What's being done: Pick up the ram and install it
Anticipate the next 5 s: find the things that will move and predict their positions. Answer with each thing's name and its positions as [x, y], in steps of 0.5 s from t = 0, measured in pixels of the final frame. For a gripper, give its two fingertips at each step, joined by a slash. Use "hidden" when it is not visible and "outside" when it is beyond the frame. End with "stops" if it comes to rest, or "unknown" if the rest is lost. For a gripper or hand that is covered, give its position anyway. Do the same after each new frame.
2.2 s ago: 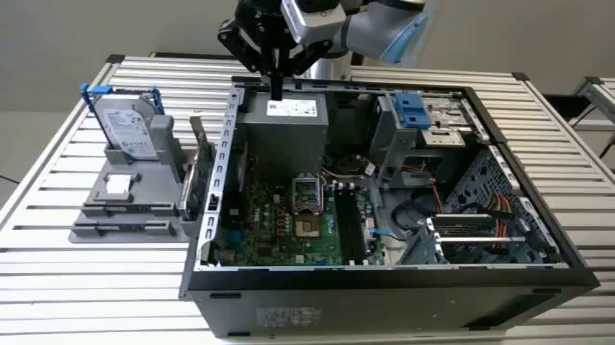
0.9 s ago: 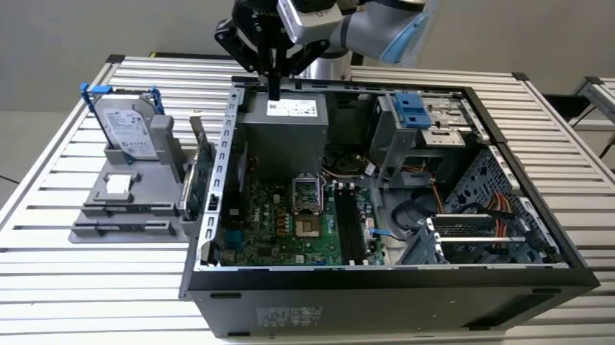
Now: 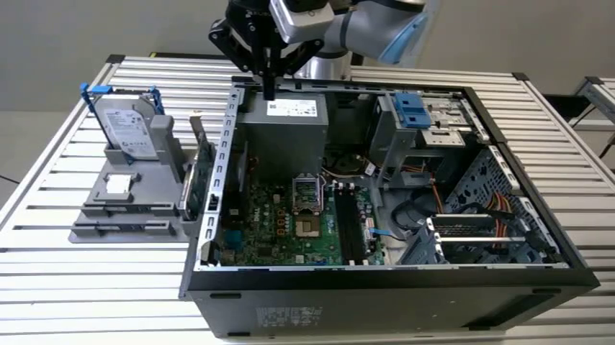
gripper: [270, 97]/[270, 97] [267, 96]/[267, 96] [264, 96]/[264, 96] [262, 96]/[262, 96] [261, 96]/[261, 96] [260, 96]/[260, 96] [259, 96]/[259, 96] [258, 96]/[258, 96] stops

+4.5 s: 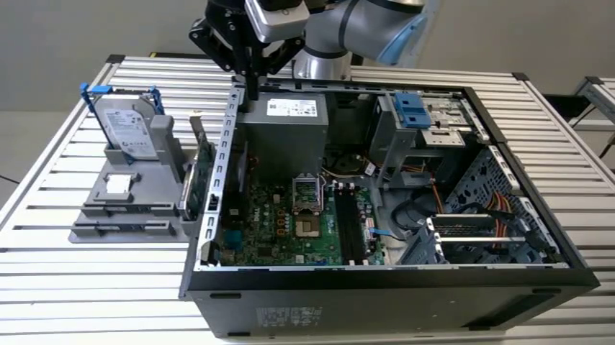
gripper: [255, 96]/[255, 96] [254, 96]/[254, 96] [252, 96]/[252, 96] [251, 96]/[251, 96] [250, 96]/[250, 96] [248, 96]/[248, 96] [247, 96]/[247, 96] [244, 96]/[244, 96] [242, 96]/[242, 96] stops

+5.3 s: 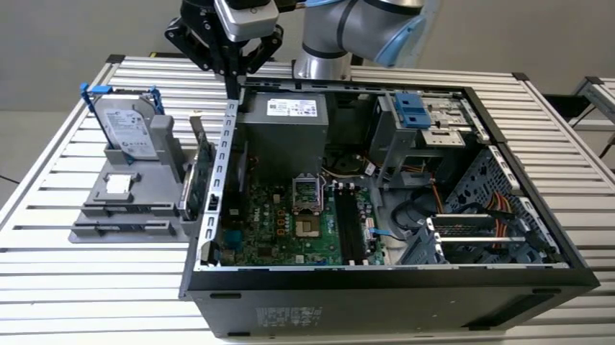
gripper: [235, 95]/[235, 95] [232, 95]/[232, 95] [229, 95]/[229, 95] [227, 95]/[227, 95] [225, 95]/[225, 95] [222, 95]/[222, 95] [219, 95]/[219, 95] [217, 95]/[217, 95] [214, 95]/[214, 95] [212, 95]/[212, 95] [209, 95]/[209, 95]

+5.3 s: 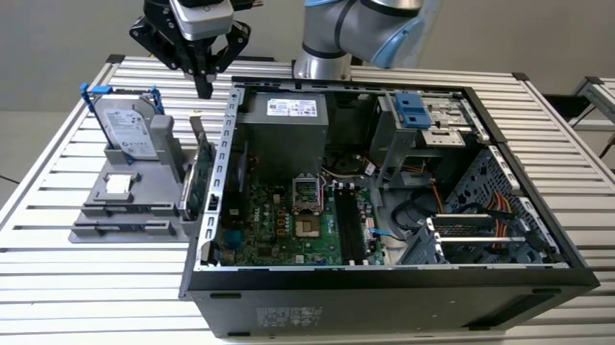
gripper: [207, 95]/[207, 95] [205, 95]/[205, 95] [202, 94]/[202, 94] [199, 94]/[199, 94] [197, 94]/[197, 94] [195, 94]/[195, 94] [193, 94]/[193, 94] [193, 94]/[193, 94] [192, 94]/[192, 94] [188, 94]/[188, 94] [185, 94]/[185, 94]

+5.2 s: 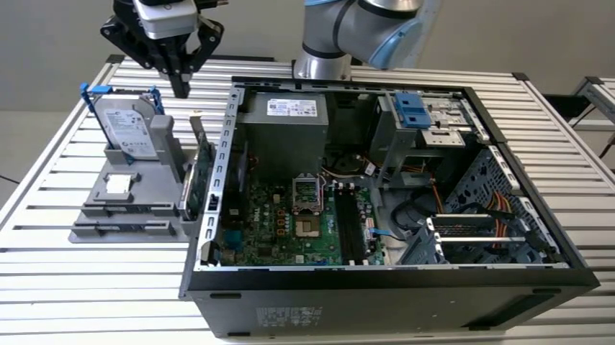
gripper: [184, 94]/[184, 94] [183, 94]/[183, 94] [181, 94]/[181, 94] [178, 94]/[178, 94] [175, 94]/[175, 94] [170, 93]/[170, 93] [165, 93]/[165, 93] [160, 93]/[160, 93] [155, 93]/[155, 93] [150, 93]/[150, 93] [146, 93]/[146, 93]

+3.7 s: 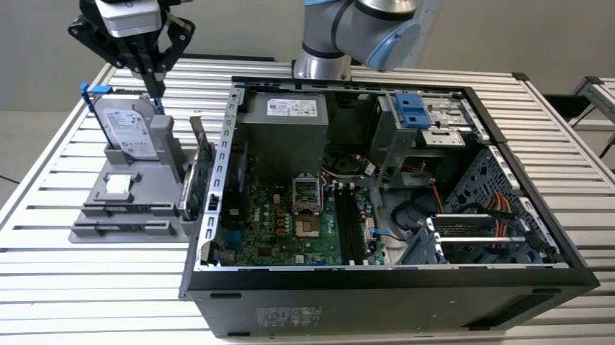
gripper: [158, 93]/[158, 93] [153, 93]/[153, 93] [148, 93]/[148, 93] [144, 92]/[144, 92] [140, 92]/[140, 92] [136, 92]/[136, 92] [132, 92]/[132, 92] [128, 92]/[128, 92] [122, 92]/[122, 92] [117, 92]/[117, 92] [111, 91]/[111, 91]

